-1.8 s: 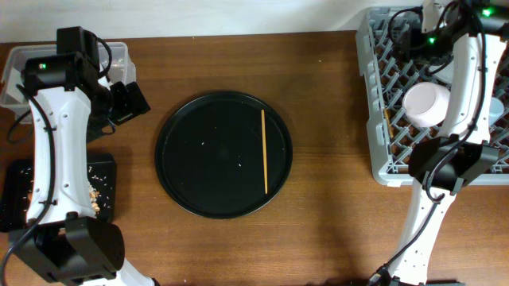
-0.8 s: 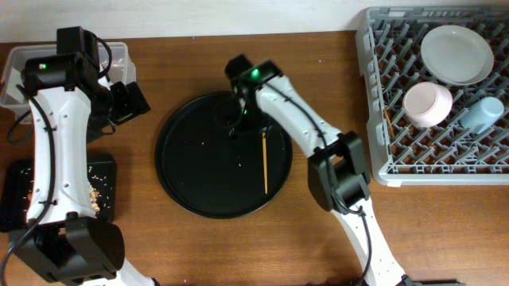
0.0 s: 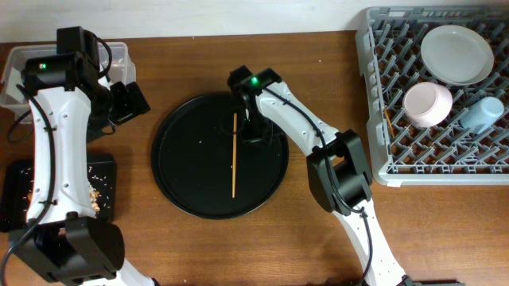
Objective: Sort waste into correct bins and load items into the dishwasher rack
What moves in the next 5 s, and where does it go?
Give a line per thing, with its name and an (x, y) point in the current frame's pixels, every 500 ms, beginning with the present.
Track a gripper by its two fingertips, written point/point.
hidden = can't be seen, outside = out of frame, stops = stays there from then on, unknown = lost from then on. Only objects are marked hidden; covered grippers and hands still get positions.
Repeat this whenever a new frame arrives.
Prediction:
wooden chopstick: (235, 155) (235, 155) (234, 154) (259, 122) (337, 85) (419, 51) (390, 86) (384, 95) stops
light grey plate: (457, 55) (457, 55) (457, 55) (457, 55) (457, 55) (457, 55) (457, 55) (457, 55) (457, 55) (457, 54) (439, 59)
robot's right gripper: (259, 145)/(262, 144) (222, 144)/(246, 140) (229, 155)/(242, 154) (249, 136)/(249, 136) (386, 49)/(386, 49) (415, 50)/(417, 50) (384, 48)/(417, 51) (467, 46)/(499, 66) (467, 68)/(488, 87) (451, 78)/(469, 93) (467, 78)/(469, 79)

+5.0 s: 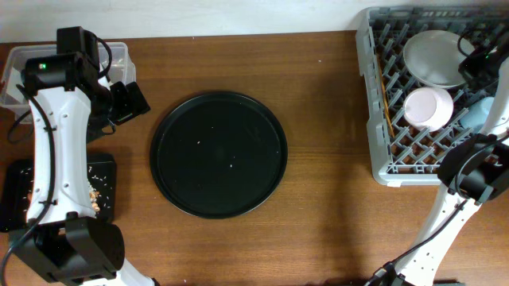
light grey plate: (439, 59) (438, 56) (445, 54) (453, 53) (455, 40) (443, 41) (436, 41) (427, 42) (424, 37) (414, 40) (412, 41)
robot's right gripper: (467, 78)/(469, 79) (487, 55)/(505, 66) (456, 83)/(464, 88) (476, 71)/(476, 71) (507, 43)/(507, 43) (490, 22)/(490, 22) (483, 33)/(483, 33) (472, 31)/(472, 31) (471, 22)/(471, 22) (455, 22)/(457, 22) (435, 1)/(481, 5)

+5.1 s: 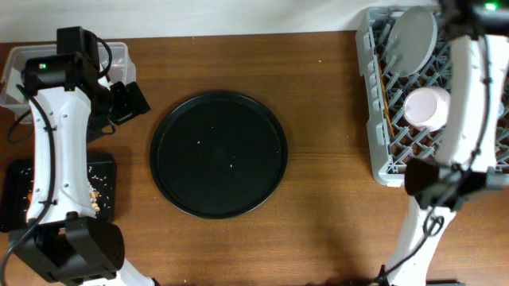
robot's right gripper: outside (453, 34)/(502, 63) (470, 136)/outside (476, 179)/outside (456, 190)/outside (369, 172)/(412, 165) (365, 167)/(406, 160) (353, 175)/(393, 169) (362, 172)/(404, 171) stops

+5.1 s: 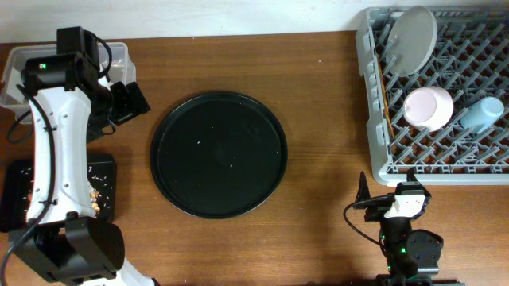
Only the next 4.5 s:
robot's left gripper: (106, 132)/(144, 111) (106, 132)/(144, 111) (102, 134)/(144, 113) (130, 175)/(172, 168) (140, 176)/(182, 179) (131, 176)/(175, 177) (131, 182)/(173, 180) stops

